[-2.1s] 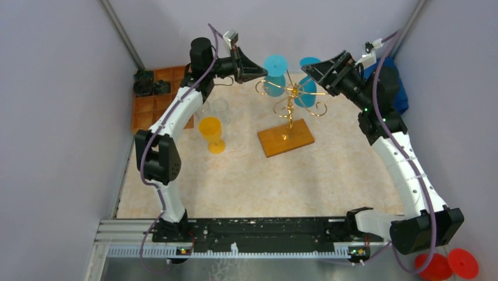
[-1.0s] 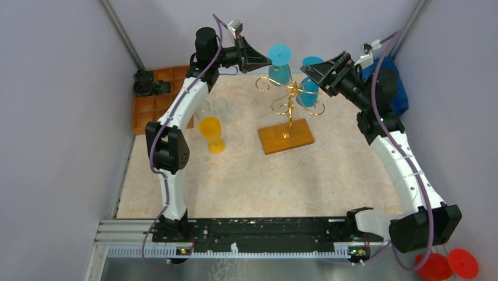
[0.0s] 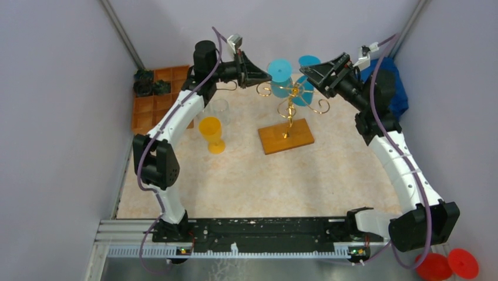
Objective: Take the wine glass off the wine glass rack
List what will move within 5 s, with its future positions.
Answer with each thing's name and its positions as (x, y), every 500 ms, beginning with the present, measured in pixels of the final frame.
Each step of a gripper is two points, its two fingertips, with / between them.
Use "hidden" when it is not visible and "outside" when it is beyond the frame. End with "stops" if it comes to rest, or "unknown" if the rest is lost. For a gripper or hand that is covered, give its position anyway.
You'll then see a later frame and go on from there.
light blue wine glass: (281, 79) (250, 75) (237, 49) (254, 61) (280, 74) (280, 72) (290, 69) (316, 59) (342, 48) (374, 46) (366, 92)
left gripper: (272, 76)/(272, 79) (244, 71)/(243, 74) (226, 56)/(225, 59) (233, 71)/(232, 74) (245, 90)/(245, 94) (247, 87)/(247, 90) (247, 84)/(247, 87) (242, 75)/(242, 79) (237, 68)/(237, 72) (242, 74)/(242, 77) (238, 73)/(238, 76)
right gripper: (300, 68)/(300, 71) (300, 68)/(300, 71) (304, 69)/(303, 72) (308, 58)/(313, 65) (308, 59)/(315, 67) (308, 63)/(313, 74) (313, 63)/(313, 73) (330, 57)/(328, 64) (347, 50)/(344, 54) (377, 41)/(375, 49) (364, 83)/(360, 84)

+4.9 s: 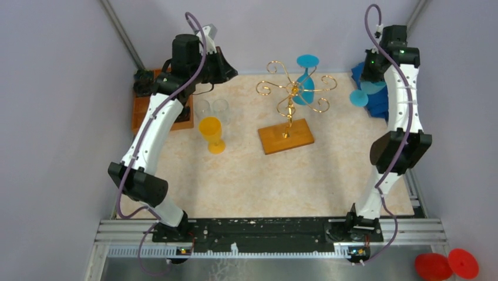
light blue wine glass: (368, 89) (359, 100) (352, 104) stops
left gripper: (237, 72)/(237, 75) (239, 75)/(239, 78) (240, 76)/(240, 79) (241, 77)/(241, 80) (241, 77)/(241, 80) (241, 78)/(241, 81) (242, 79)/(242, 82) stops
right gripper: (367, 80)/(363, 82) (357, 90)/(352, 92) (349, 97)/(341, 99) (354, 78)/(345, 81) (346, 58)/(343, 61) (321, 53)/(324, 57) (317, 56)/(320, 63) (317, 54)/(321, 60) (315, 52)/(320, 59) (314, 54)/(318, 61) (312, 56)/(316, 61)

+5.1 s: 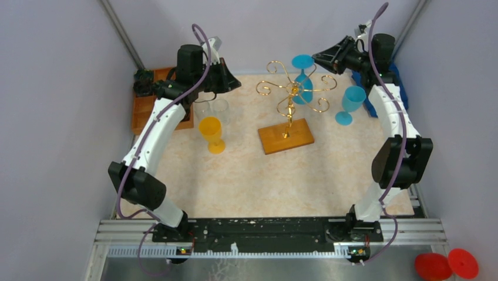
blue wine glass: (303, 82) (301, 82) (300, 79) (303, 76) (307, 75) (310, 81) (308, 83) (307, 78) (315, 65) (346, 57) (369, 39)
left gripper: (241, 83)/(241, 86) (240, 83)/(240, 86) (241, 84)/(241, 87) (242, 85)/(242, 88) (243, 85)/(243, 88) (243, 85)/(243, 88) (243, 85)/(243, 88) (243, 85)/(243, 88) (242, 85)/(242, 88) (239, 81)/(239, 84) (241, 70)/(240, 75)
right gripper: (312, 56)/(315, 61) (311, 58)/(314, 62) (310, 57)/(312, 61) (312, 54)/(313, 56) (318, 53)/(320, 56) (321, 59)/(323, 62) (320, 61)/(321, 63) (317, 56)/(319, 59) (326, 44)/(327, 47) (359, 39)/(359, 42) (388, 36)/(387, 40)

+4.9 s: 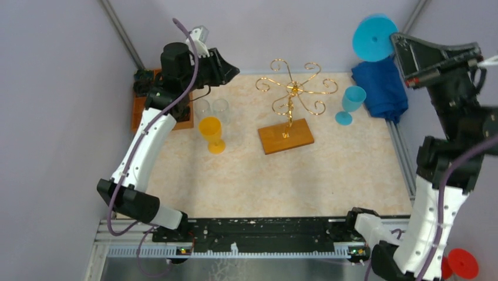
blue wine glass: (375, 37) (333, 51) (295, 67) (266, 81) (243, 94) (250, 91) (232, 88) (242, 149) (233, 162) (237, 156) (238, 158)
left gripper: (239, 70)/(238, 74) (257, 74)/(254, 85) (254, 73)/(252, 86) (244, 78)/(248, 93) (226, 97)/(234, 115) (236, 94)/(240, 98) (230, 87)/(233, 90) (246, 143)/(250, 146) (241, 159)/(246, 160) (246, 155)/(251, 156) (247, 156)/(251, 157)
right gripper: (391, 34)/(391, 38) (365, 46)/(364, 50) (329, 58)/(327, 62) (303, 68)/(302, 72) (288, 73)/(287, 77) (291, 72)/(290, 77) (322, 63)/(319, 70) (311, 84)/(309, 88) (319, 91)/(319, 95) stops

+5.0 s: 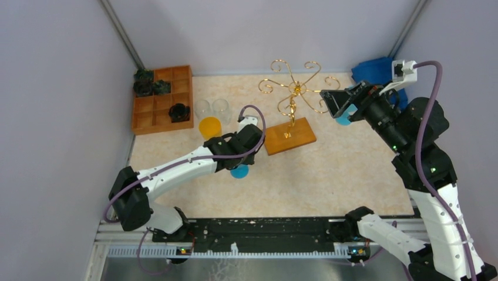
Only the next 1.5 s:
left gripper: (247, 156)/(251, 158) (244, 151)/(254, 154) (239, 114)/(248, 117) (244, 112)/(253, 115)
right gripper: (321, 91)/(320, 95) (321, 92)/(320, 95) (332, 80)/(331, 84) (339, 78)/(338, 82)

